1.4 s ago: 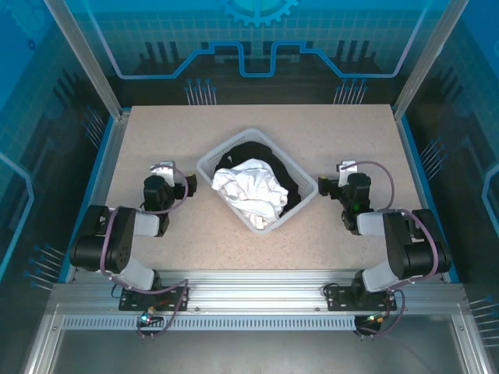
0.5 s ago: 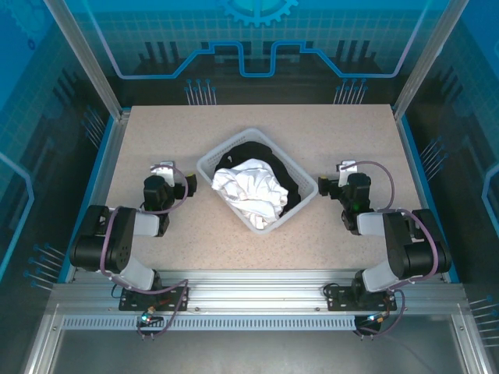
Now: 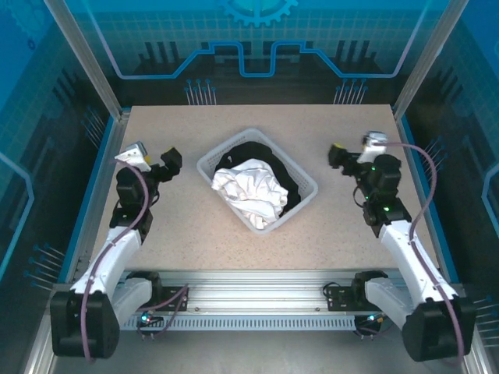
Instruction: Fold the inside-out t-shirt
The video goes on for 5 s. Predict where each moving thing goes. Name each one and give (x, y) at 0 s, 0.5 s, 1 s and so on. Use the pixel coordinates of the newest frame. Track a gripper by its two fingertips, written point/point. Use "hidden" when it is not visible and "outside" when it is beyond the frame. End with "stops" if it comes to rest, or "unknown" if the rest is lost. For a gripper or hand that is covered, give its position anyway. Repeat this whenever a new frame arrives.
white t-shirt: (251, 192) (276, 172) (300, 153) (322, 136) (338, 132) (354, 138) (345, 166) (342, 177) (342, 177) (342, 177) (327, 180)
white plastic basket: (257, 181) (257, 181) (257, 181) (258, 181) (248, 180) (232, 180) (232, 180) (224, 166) (176, 150) (143, 136) (139, 129)
black garment: (257, 182) (257, 182) (257, 183) (258, 183) (250, 183) (236, 184) (236, 184) (230, 169) (185, 151) (151, 137) (146, 131)
robot's left gripper: (150, 157)/(173, 149) (176, 183)/(195, 172) (171, 182)/(190, 171) (207, 200)/(228, 194) (223, 191)/(230, 189) (156, 154)/(169, 149) (258, 180)/(276, 185) (269, 181)/(276, 184) (203, 158)/(206, 159) (174, 136)/(177, 137) (161, 132)/(180, 134)
robot's right gripper: (334, 144)/(360, 146) (230, 190)/(238, 181) (282, 86)/(282, 86) (369, 30)/(370, 30) (414, 24)/(415, 24) (427, 30)/(428, 30) (335, 134)/(351, 134) (329, 141)/(346, 141) (314, 147)/(332, 145) (311, 154)/(328, 152) (335, 174)/(354, 175)

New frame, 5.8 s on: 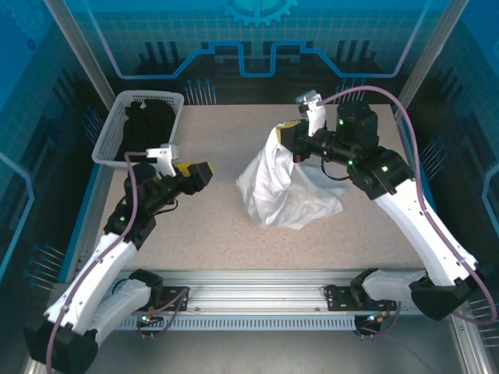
white t-shirt: (287, 188) (270, 205) (273, 205) (262, 184) (248, 152) (251, 135) (248, 146) (248, 160) (270, 161) (277, 191) (275, 220)
robot's left gripper: (195, 164)/(211, 164) (208, 194)/(224, 192) (241, 214)/(249, 213) (233, 178)/(233, 178) (210, 104)/(210, 105) (211, 96)/(212, 96) (201, 154)/(219, 150) (218, 201)/(231, 201) (236, 193)/(236, 193) (225, 134)/(225, 134) (222, 173)/(223, 173)
robot's right gripper: (277, 130)/(278, 130) (269, 154)/(269, 154) (278, 152)/(278, 152) (292, 136)/(292, 136) (348, 79)/(349, 79) (334, 77)/(334, 77) (297, 130)/(312, 128) (282, 187)/(296, 186) (297, 162)/(298, 162) (311, 104)/(313, 104) (281, 200)/(295, 196)

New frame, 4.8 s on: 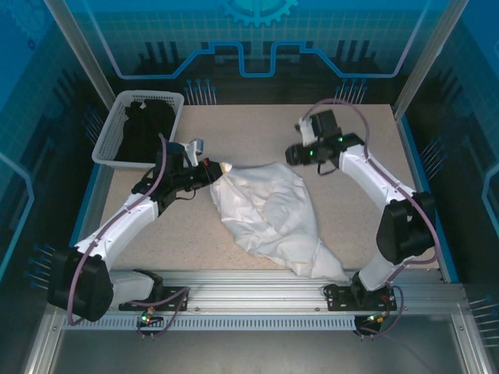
white t-shirt: (275, 220) (274, 220) (270, 214) (254, 171) (239, 174) (241, 178) (248, 183) (248, 183) (248, 183) (246, 184) (237, 188)
robot's left gripper: (223, 169)/(223, 169) (222, 173)/(222, 172) (215, 166)/(215, 166) (175, 83)/(175, 83) (179, 209)/(188, 204) (219, 218)/(235, 216) (235, 212)/(235, 212) (228, 214)/(228, 214) (227, 211)/(227, 211) (206, 182)/(206, 182) (202, 186)/(202, 186)
robot's right gripper: (289, 157)/(302, 155) (269, 226)/(282, 223) (276, 220)/(276, 220) (322, 88)/(322, 88) (304, 170)/(304, 170) (302, 195)/(302, 194) (310, 209)/(325, 208) (303, 195)/(317, 195) (308, 196)/(309, 196) (323, 157)/(323, 157) (283, 200)/(294, 198)

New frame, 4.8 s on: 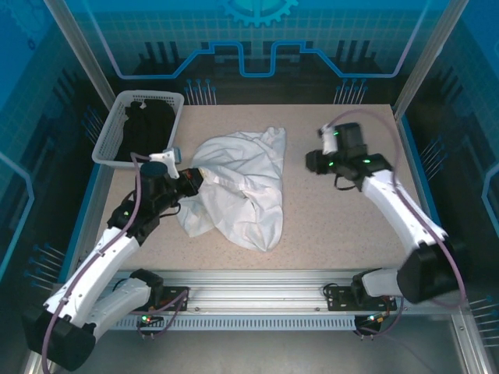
white t-shirt: (236, 188) (237, 188) (238, 187) (261, 151) (269, 165) (267, 173) (263, 175) (259, 178) stops
robot's left gripper: (200, 172)/(201, 172) (203, 187)/(203, 187) (202, 187)/(203, 187) (178, 124)/(178, 124) (173, 103)/(173, 103) (156, 33)/(157, 33) (196, 189)/(196, 189) (217, 202)/(233, 205) (263, 200)/(277, 212) (265, 200)/(266, 200) (269, 178)/(269, 178)
robot's right gripper: (308, 160)/(316, 159) (275, 218)/(287, 216) (281, 215)/(281, 215) (344, 114)/(344, 114) (362, 101)/(362, 101) (355, 36)/(355, 36) (326, 164)/(327, 164) (313, 183)/(313, 183) (314, 173)/(314, 173) (317, 175)/(322, 174) (270, 218)/(281, 205)

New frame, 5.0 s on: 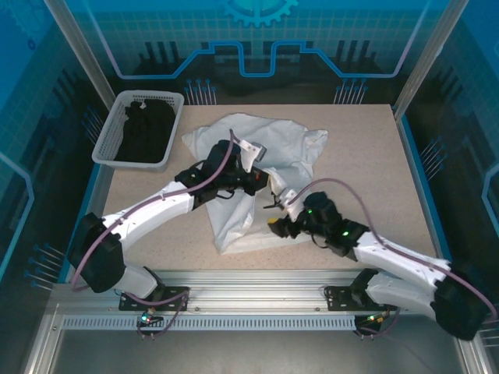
white t-shirt: (258, 181) (259, 180) (254, 178) (248, 172) (244, 169) (249, 170) (254, 172) (252, 187) (250, 199) (255, 194) (256, 189)
robot's left gripper: (269, 178)/(269, 178) (265, 178)/(265, 178) (265, 174)/(266, 175) (266, 158)/(267, 158) (269, 143)/(269, 143) (262, 130)/(262, 130) (207, 130)/(207, 130) (181, 149)/(182, 149) (217, 186)/(233, 183) (241, 188)/(242, 187) (211, 194)/(216, 191)
robot's right gripper: (269, 219)/(280, 206) (256, 207)/(266, 196) (254, 185)/(266, 176) (250, 178)/(268, 167) (246, 185)/(264, 170) (246, 183)/(251, 177) (258, 178)/(259, 178) (261, 162)/(261, 162) (263, 169)/(263, 169) (263, 153)/(263, 152) (282, 165)/(282, 165)

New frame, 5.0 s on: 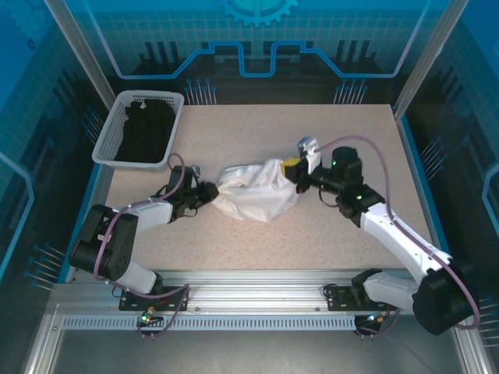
white t-shirt: (256, 189) (258, 193) (260, 197) (259, 197) (257, 196) (255, 193) (256, 203) (258, 206) (265, 184) (267, 182) (265, 186)
robot's left gripper: (212, 193)/(216, 191) (228, 180)/(245, 183) (251, 176)/(256, 179) (252, 164)/(252, 164) (254, 160)/(254, 160) (236, 149)/(237, 149) (212, 169)/(226, 166) (250, 196)/(263, 200) (266, 156)/(266, 156) (264, 125)/(264, 125) (262, 128)/(262, 128)
robot's right gripper: (282, 164)/(282, 164) (291, 196)/(292, 196) (304, 200)/(304, 200) (302, 209)/(313, 206) (269, 201)/(283, 190) (276, 184)/(277, 184) (278, 188)/(279, 188) (276, 188)/(277, 188) (288, 141)/(289, 141) (287, 164)/(303, 154) (289, 186)/(306, 179)

